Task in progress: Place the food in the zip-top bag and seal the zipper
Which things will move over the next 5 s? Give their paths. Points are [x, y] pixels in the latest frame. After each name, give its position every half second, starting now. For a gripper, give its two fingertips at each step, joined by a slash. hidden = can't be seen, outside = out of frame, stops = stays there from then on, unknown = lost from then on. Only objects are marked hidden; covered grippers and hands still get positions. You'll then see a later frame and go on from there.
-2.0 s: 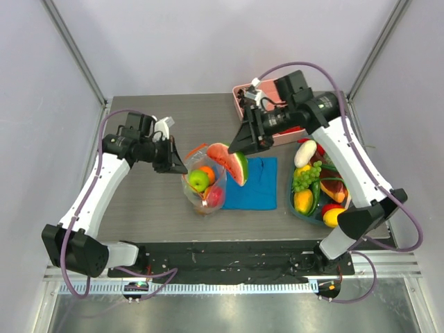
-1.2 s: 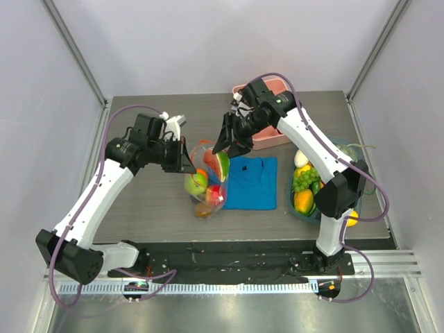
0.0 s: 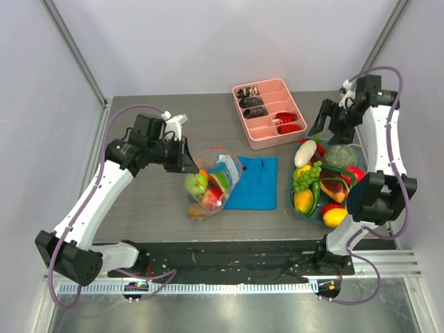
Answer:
white radish with green leaves: [305, 153] [305, 153] [305, 153] [309, 154] [306, 130] [256, 143] [218, 165] [212, 186] [210, 192] stops
robot's right gripper: [309, 135]/[327, 143] [302, 146]/[318, 157] [300, 148]/[316, 159] [303, 151]/[313, 160] [310, 128]/[319, 137] [235, 125]/[246, 122] [210, 173]/[222, 170] [209, 187]/[228, 176] [274, 158]/[294, 146] [326, 195]/[339, 171] [351, 220]/[353, 192]

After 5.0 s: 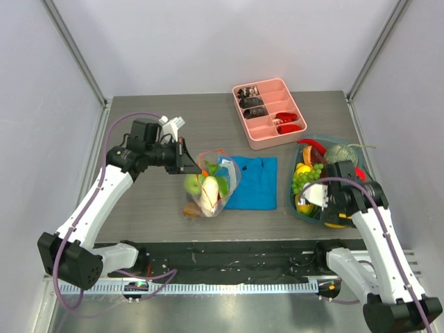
clear zip-top bag: [212, 184] [212, 184] [212, 184] [212, 184] [212, 184] [212, 184] [212, 184] [212, 184] [212, 185] [213, 178] [209, 199]
watermelon slice: [219, 187] [219, 187] [219, 187] [219, 187] [219, 187] [219, 186] [219, 187] hidden hidden [204, 180] [211, 189]
white radish with green leaves: [210, 192] [210, 192] [210, 192] [210, 192] [210, 192] [210, 192] [210, 191] [210, 191] [210, 193] [216, 186] [215, 214]
yellow mango: [340, 218] [340, 218] [337, 216] [325, 205] [284, 150] [232, 154] [218, 174] [225, 184] [226, 185] [224, 168] [221, 201]
green apple: [194, 184] [194, 184] [194, 184] [194, 184] [194, 184] [195, 183] [194, 183] [193, 183] [193, 184] [197, 186] [194, 204]
orange fruit: [201, 178] [201, 178] [201, 178] [201, 178] [201, 178] [201, 177] [201, 177] [201, 177] [200, 178] [199, 171] [188, 199]
brown kiwi: [191, 210] [191, 210] [191, 210] [191, 210] [191, 210] [192, 210] [192, 210] [190, 210] [189, 210] [208, 209] hidden
robot's left gripper: [201, 171]/[201, 171] [201, 170]/[201, 170] [201, 170]/[201, 170] [201, 170]/[201, 170] [202, 169]/[202, 169] [202, 166]/[202, 166] [202, 166]/[202, 166] [201, 166]/[201, 166] [200, 168]/[200, 168] [198, 172]/[198, 172] [199, 186]/[206, 191]
robot's right gripper: [350, 218]/[353, 190] [345, 224]/[342, 201] [338, 222]/[335, 205] [324, 212]/[323, 196] [291, 166]/[298, 153] [232, 159]/[240, 158] [217, 180]/[227, 181] [219, 172]/[234, 167] [238, 177]/[250, 173] [227, 156]/[227, 156] [219, 183]/[219, 183]

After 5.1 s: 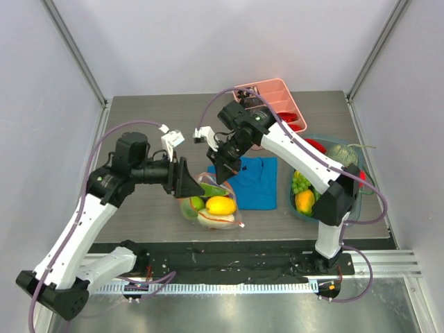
clear zip-top bag: [209, 202] [210, 199] [210, 198] [210, 191] [210, 185] [207, 189] stops
watermelon slice: [212, 190] [207, 185] [209, 185] [205, 181] [200, 174] [196, 176] [198, 175] [198, 178] [198, 178] [198, 177] hidden
white radish with green leaves: [215, 218] [215, 214] [216, 213] [219, 202] [221, 196] [216, 201] [212, 200] [213, 203] [213, 203] [213, 203] [217, 201]
yellow mango: [221, 205] [221, 202] [221, 200] [219, 190] [216, 183] stops
brown kiwi: hidden [215, 223] hidden hidden [223, 207] [223, 210] [223, 213] [223, 214] [223, 214] [224, 214] [227, 212]
robot's left gripper: [197, 185]/[205, 191] [193, 191]/[192, 213] [208, 205]/[204, 223] [213, 210]/[213, 210] [213, 192]/[213, 192] [209, 195]/[209, 195] [206, 191]/[206, 191] [207, 196]/[207, 196] [207, 197]/[207, 197] [208, 197]/[208, 197] [208, 184]/[214, 199]
robot's right gripper: [218, 182]/[218, 182] [211, 175]/[211, 175] [209, 174]/[209, 174] [201, 169]/[201, 169] [195, 156]/[195, 156] [201, 169]/[207, 150] [249, 169]/[261, 146] [236, 192]/[242, 169] [229, 196]/[233, 176] [228, 184]/[228, 184] [233, 182]/[233, 182]

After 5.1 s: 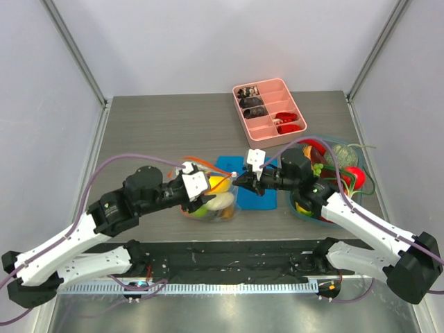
clear zip-top bag: [208, 191] [211, 192] [210, 193] [210, 194] [212, 196] [212, 197] [213, 197] [214, 198] [215, 198] stops
white radish with green leaves: [217, 201] [219, 202] [219, 203] [220, 203] [222, 203] [224, 205] [225, 205] stops
orange fruit: [189, 208] [190, 208] [190, 208] [190, 208] [193, 209] [195, 210] [196, 210] stops
brown kiwi: [227, 212] [229, 212] [229, 213] [229, 213] [232, 215] [234, 215] [236, 215] stops
dark round fruit: [212, 213] [214, 213] [214, 214] [214, 214] [217, 215] stops
robot's left gripper: [212, 179]/[217, 195] [230, 173]/[234, 190] [237, 174]/[240, 185] [238, 175]/[240, 183] [234, 178]/[235, 180] [231, 180]/[232, 182] [237, 179]/[237, 181] [233, 181]/[234, 183] [217, 180]/[217, 182] [188, 176]/[189, 178] [170, 180]/[171, 182]
robot's right gripper: [233, 182]/[233, 182] [234, 183]/[234, 183] [235, 184]/[235, 184] [235, 185]/[235, 185] [237, 184]/[237, 184] [237, 191]/[239, 181] [233, 188]/[235, 177] [235, 183]/[235, 183] [239, 184]/[239, 184] [244, 183]/[244, 183] [247, 184]/[247, 184]

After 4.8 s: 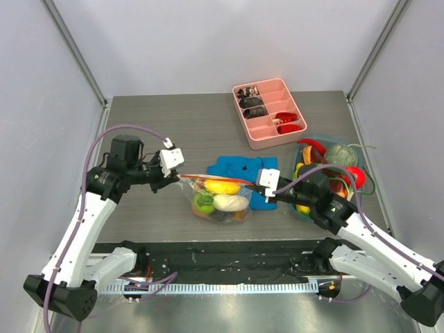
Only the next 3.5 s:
clear zip-top bag: [219, 197] [217, 198] [216, 200] [213, 198] [197, 166] [179, 151] [170, 166] [169, 185]
watermelon slice: [201, 188] [201, 188] [201, 188] hidden [176, 164] [155, 149] [149, 157] [152, 175]
white radish with green leaves: [229, 202] [227, 204] [226, 205] [225, 203] [210, 169] [194, 153] [187, 163] [187, 178]
yellow mango: [222, 186] [222, 188] [221, 189] [217, 186] [199, 155] [182, 141] [177, 162] [178, 186]
green apple: [204, 203] [203, 204] [202, 206] [201, 204] [187, 178] [172, 160] [164, 169] [164, 183]
orange fruit: [201, 210] [199, 210] [198, 211] [197, 209] [185, 189] [167, 166] hidden hidden
brown kiwi: [239, 214] [236, 218] [235, 220] [236, 215] [223, 182] [203, 162] [190, 159] [188, 164]
dark round fruit: [220, 215] [217, 217] [216, 219] [217, 216] [204, 188] [187, 167] hidden hidden
robot's left gripper: [178, 176]/[179, 178] [166, 177]/[172, 193] [198, 166]/[202, 188] [209, 183]/[209, 183] [190, 150]/[190, 150] [177, 119]/[177, 119] [168, 185]/[168, 185] [161, 181]/[173, 201]
robot's right gripper: [246, 184]/[246, 184] [246, 186]/[246, 186] [241, 186]/[241, 186] [237, 186]/[237, 186] [232, 194]/[239, 166] [236, 182]/[249, 157] [245, 185]/[260, 161] [260, 182]/[279, 163]

